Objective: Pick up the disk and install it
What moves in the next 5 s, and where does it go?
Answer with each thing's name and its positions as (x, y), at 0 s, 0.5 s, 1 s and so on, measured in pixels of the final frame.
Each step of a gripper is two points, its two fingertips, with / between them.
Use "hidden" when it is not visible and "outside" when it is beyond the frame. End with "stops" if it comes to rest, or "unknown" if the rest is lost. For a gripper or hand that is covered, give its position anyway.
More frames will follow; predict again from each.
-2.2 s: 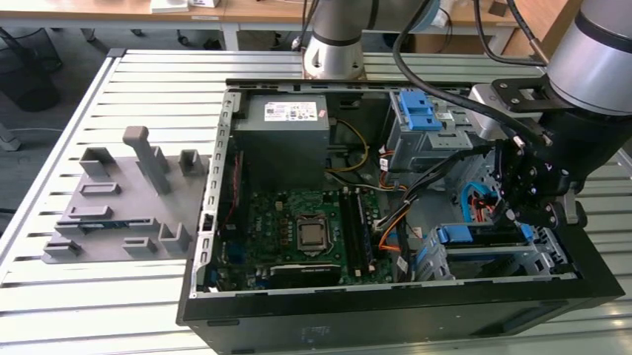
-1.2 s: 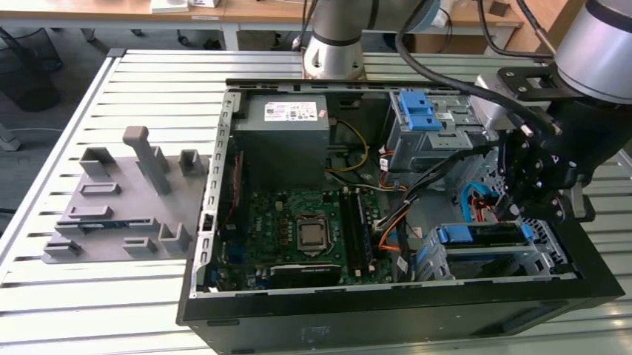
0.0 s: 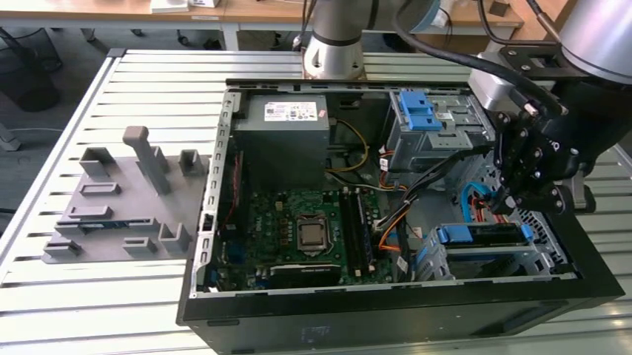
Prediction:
gripper: (499, 210)/(500, 210) (500, 206)/(500, 206) (497, 200)/(498, 201) (495, 197)/(495, 197) (494, 196)/(494, 196) (495, 193)/(496, 194) (492, 187)/(497, 197) (489, 187)/(494, 197) (487, 189)/(492, 199) stops

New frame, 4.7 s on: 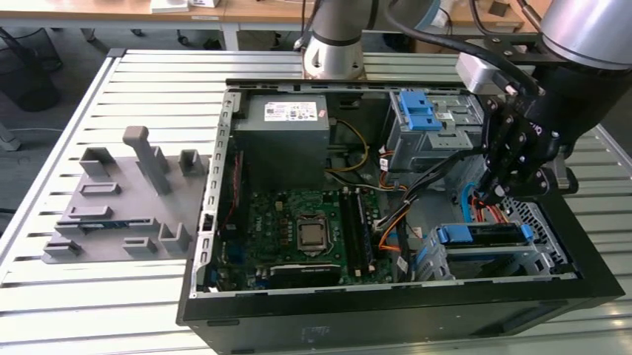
gripper: (485, 191)/(490, 201) (485, 192)/(490, 201) (486, 194)/(488, 198) (485, 193)/(487, 197) (485, 200)/(487, 204) (485, 204)/(487, 209) (486, 207)/(488, 211) (486, 208)/(488, 213) stops

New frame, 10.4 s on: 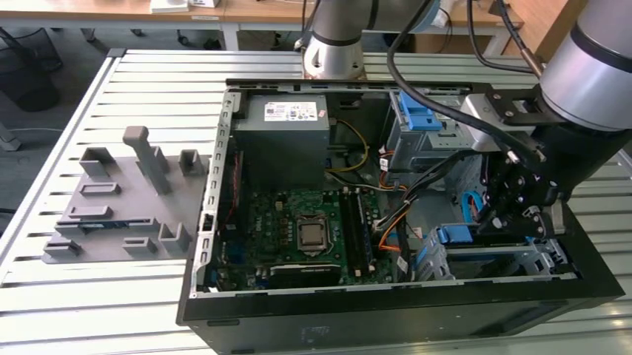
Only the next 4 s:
gripper: (486, 223)/(488, 228) (485, 224)/(487, 229) (485, 224)/(487, 230) (484, 217)/(491, 233) (485, 212)/(495, 232) (487, 209)/(497, 229) (488, 207)/(498, 228) (490, 210)/(497, 223) (492, 211)/(496, 220)

